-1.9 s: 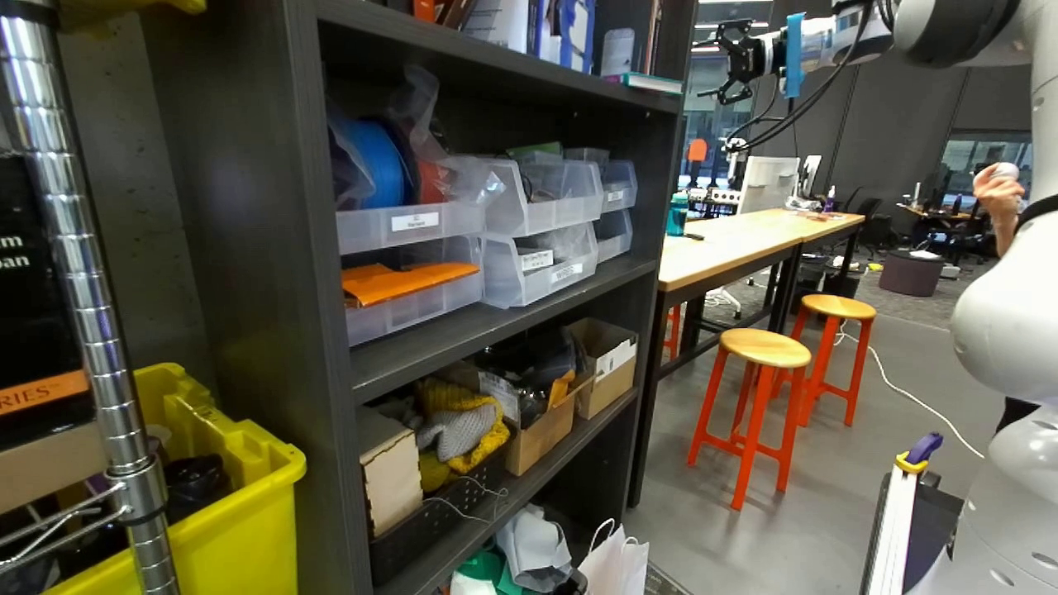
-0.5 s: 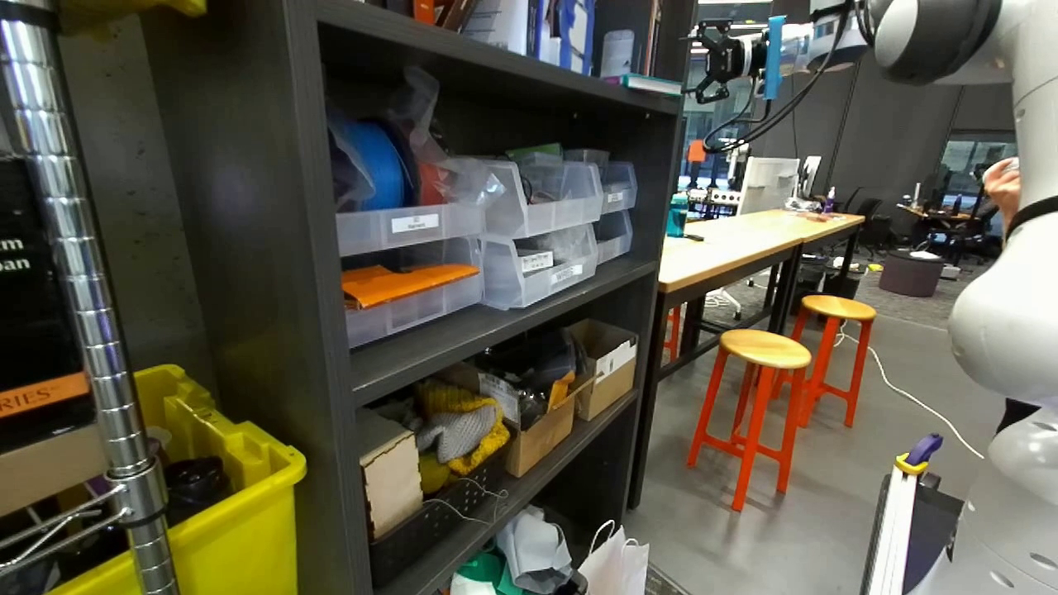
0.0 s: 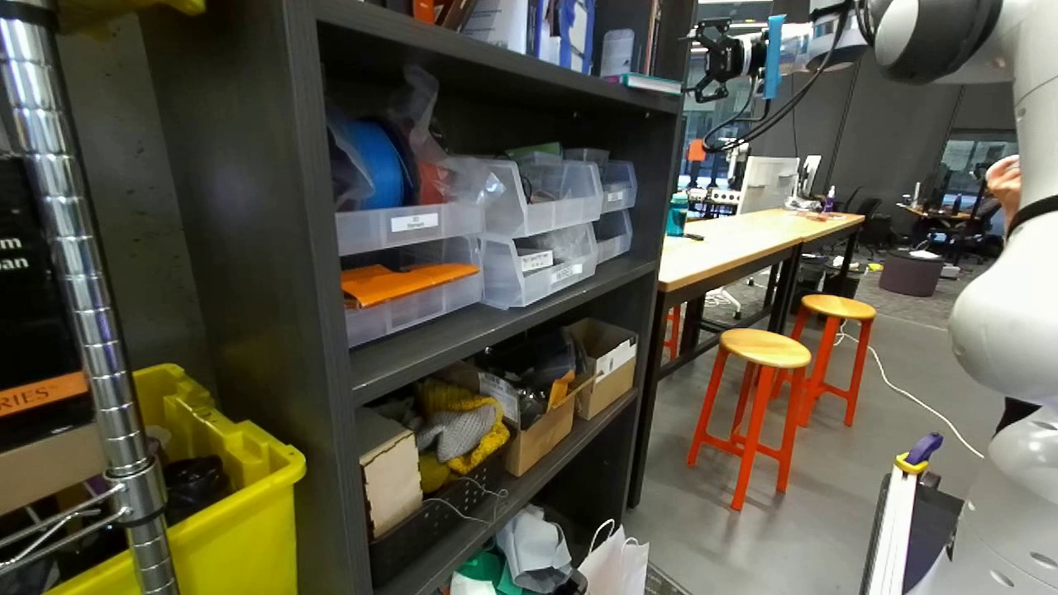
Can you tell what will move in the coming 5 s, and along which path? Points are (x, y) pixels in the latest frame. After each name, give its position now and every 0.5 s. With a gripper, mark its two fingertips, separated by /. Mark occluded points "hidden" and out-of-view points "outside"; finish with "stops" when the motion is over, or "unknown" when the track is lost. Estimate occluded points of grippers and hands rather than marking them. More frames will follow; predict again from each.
gripper: (675, 88)/(675, 42) (673, 78)/(673, 57) (672, 73)/(672, 66) stops

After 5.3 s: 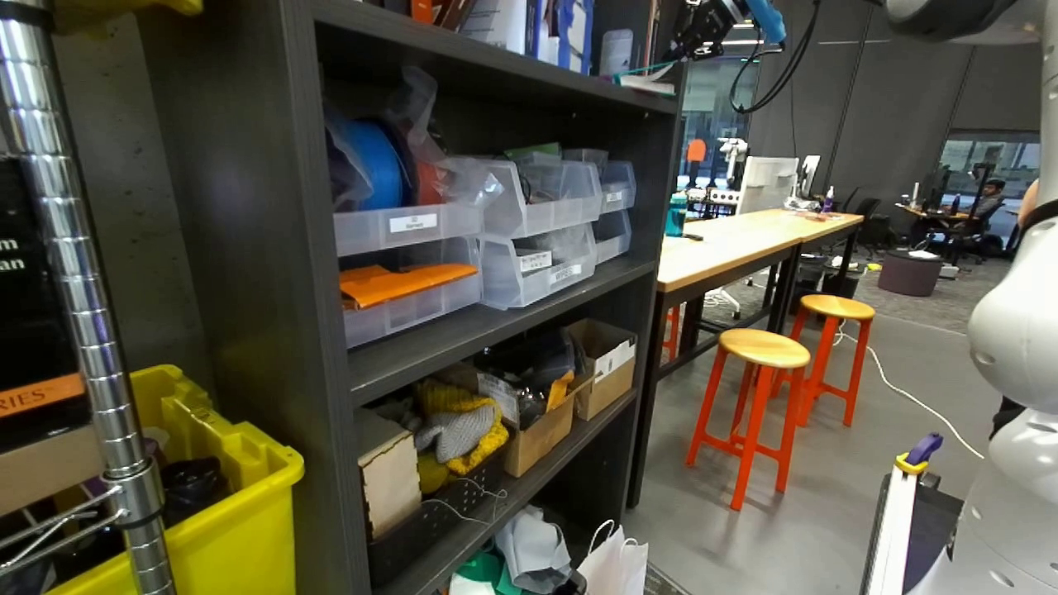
teal-covered book: (636, 78) (633, 70) (630, 59) (630, 58) (629, 55) stops
gripper: (668, 64)/(664, 60) (662, 46)/(659, 42) (630, 35)/(627, 30) (630, 34)/(627, 30) (628, 33)/(620, 20) (622, 28)/outside (616, 26)/outside (616, 28)/outside (620, 30)/outside stops

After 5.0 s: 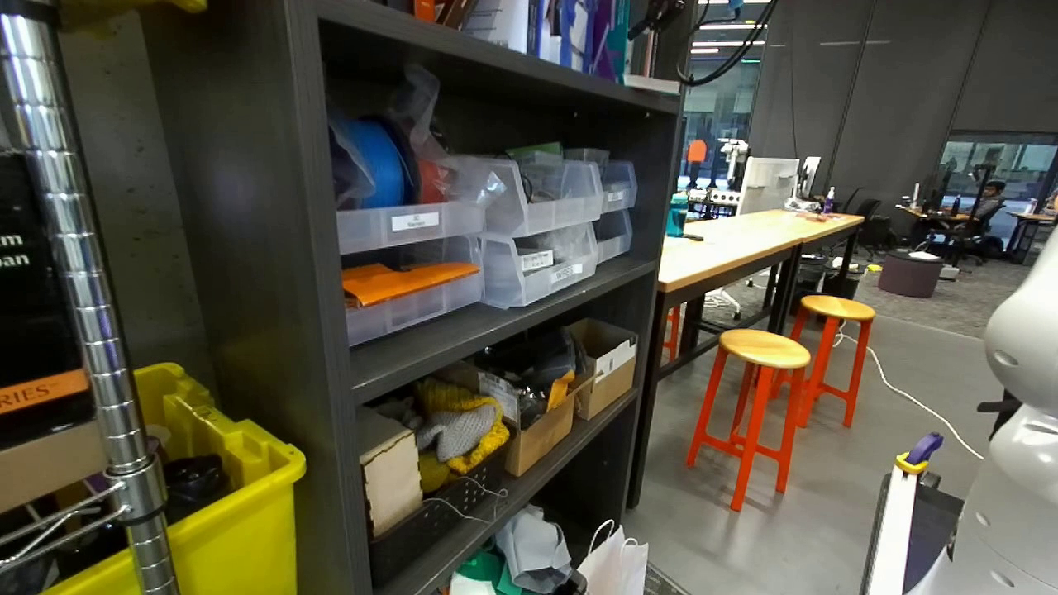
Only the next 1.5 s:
teal-covered book: (625, 50) (639, 81) stops
gripper: (627, 35)/outside (621, 39)/outside (627, 62)/(600, 19) (652, 96)/(622, 58)

